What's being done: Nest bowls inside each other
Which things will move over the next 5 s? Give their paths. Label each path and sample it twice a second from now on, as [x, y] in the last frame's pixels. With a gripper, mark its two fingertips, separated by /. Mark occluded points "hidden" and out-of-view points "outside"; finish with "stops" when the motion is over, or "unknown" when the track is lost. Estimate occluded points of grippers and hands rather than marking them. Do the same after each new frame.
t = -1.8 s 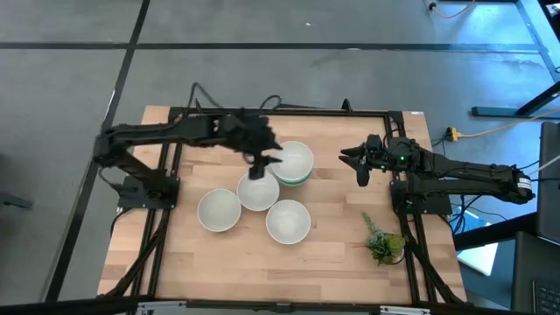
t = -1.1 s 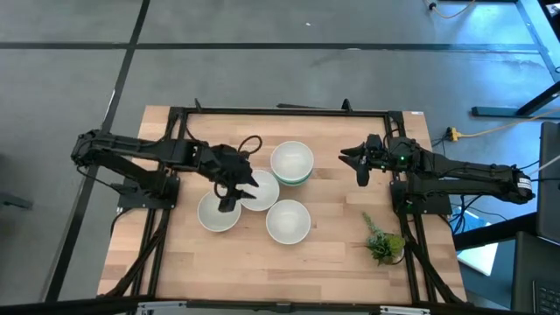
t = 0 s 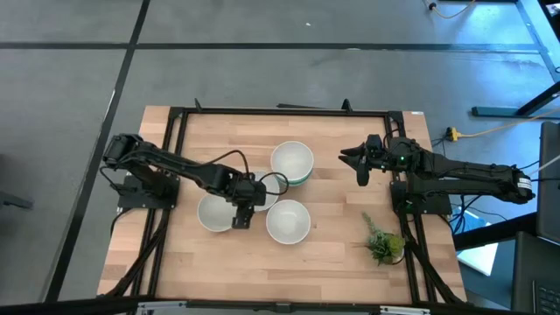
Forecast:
white bowl: [258, 190] [258, 190] [255, 184] [251, 178] [248, 171] [258, 148] [282, 144] [291, 154] [291, 161] stops
robot's left gripper: [256, 202]/[255, 212] [255, 205]/[254, 214] [255, 205]/[255, 210] [255, 204]/[255, 204] [252, 188]/[252, 188] [261, 165]/[261, 166] [285, 160]/[285, 160] [292, 175]/[292, 175] [292, 178]/[291, 179] [292, 175]/[291, 182] [290, 155]/[289, 167]

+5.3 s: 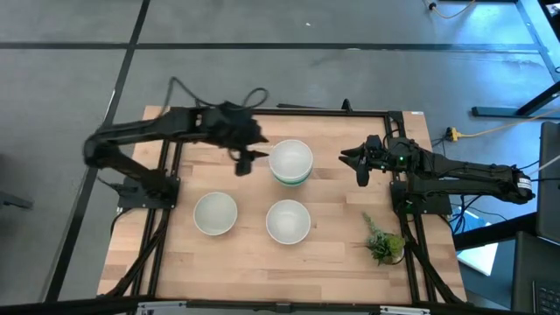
off-white bowl: [215, 214] [215, 214] [215, 214] [215, 214] [215, 216] [216, 217] [220, 217] [237, 197] [261, 165] [276, 158] [289, 158]
robot's left gripper: [269, 142]/[269, 154] [236, 179]/[236, 190] [224, 189]/[226, 199] [225, 191]/[226, 201] [226, 194]/[225, 204] [227, 193]/[227, 201] [227, 197]/[227, 198] [233, 188]/[233, 188] [257, 144]/[257, 144] [275, 128]/[276, 128] [286, 138]/[286, 138]

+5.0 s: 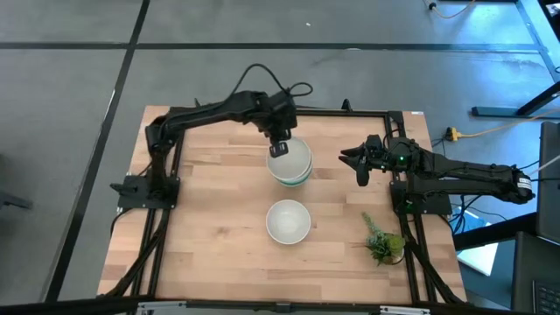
robot's left gripper: [286, 138]/[286, 138] [285, 137]/[285, 138] [281, 142]/[281, 143] [281, 140]/[282, 146] [291, 119]/[292, 129] [285, 137]/[282, 147] [280, 157]/[276, 167] [270, 158]/[268, 169] [251, 172]/[252, 183] [260, 186]/[261, 195] [269, 195]/[272, 203]
robot's right gripper: [339, 158]/[341, 153] [339, 158]/[341, 153] [339, 158]/[341, 153] [339, 158]/[341, 153] [339, 158]/[341, 153] [338, 161]/[339, 156] [338, 161]/[339, 155] [338, 161]/[339, 156] [338, 163]/[339, 158] [337, 170]/[338, 165] [334, 174]/[334, 169]

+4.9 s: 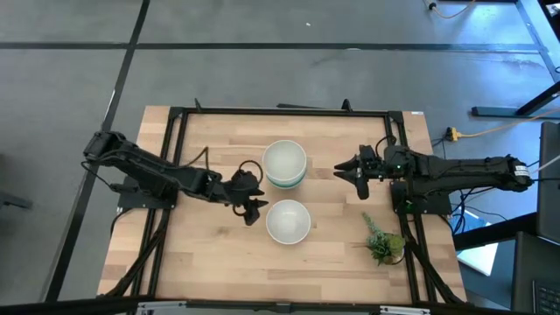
white bowl: [288, 221] [288, 221] [288, 221] [287, 221] [285, 221] [279, 223] [271, 228] [270, 211] [274, 195] [278, 180] [283, 165]
robot's left gripper: [265, 194]/[268, 202] [272, 198]/[276, 207] [270, 198]/[274, 207] [269, 202]/[273, 210] [269, 206]/[272, 214] [270, 209]/[270, 210] [268, 209]/[268, 209] [268, 193]/[268, 193] [264, 143]/[264, 143] [271, 138]/[271, 138] [278, 142]/[278, 142]

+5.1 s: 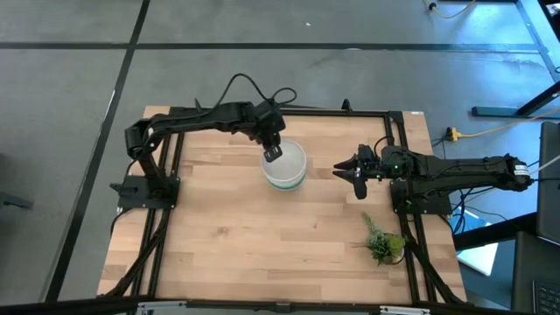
robot's left gripper: [279, 143]/[279, 143] [280, 140]/[282, 144] [284, 127]/[286, 134] [257, 97]/[260, 107] [228, 114]/[232, 122] [219, 131]/[223, 138] [216, 136]/[220, 142] [215, 135]/[220, 142] [213, 133]/[218, 139] stops
robot's right gripper: [333, 173]/[334, 167] [333, 173]/[334, 168] [333, 173]/[334, 168] [335, 161]/[337, 155] [346, 140]/[350, 135] [351, 136]/[355, 131] [355, 138]/[359, 133] stops

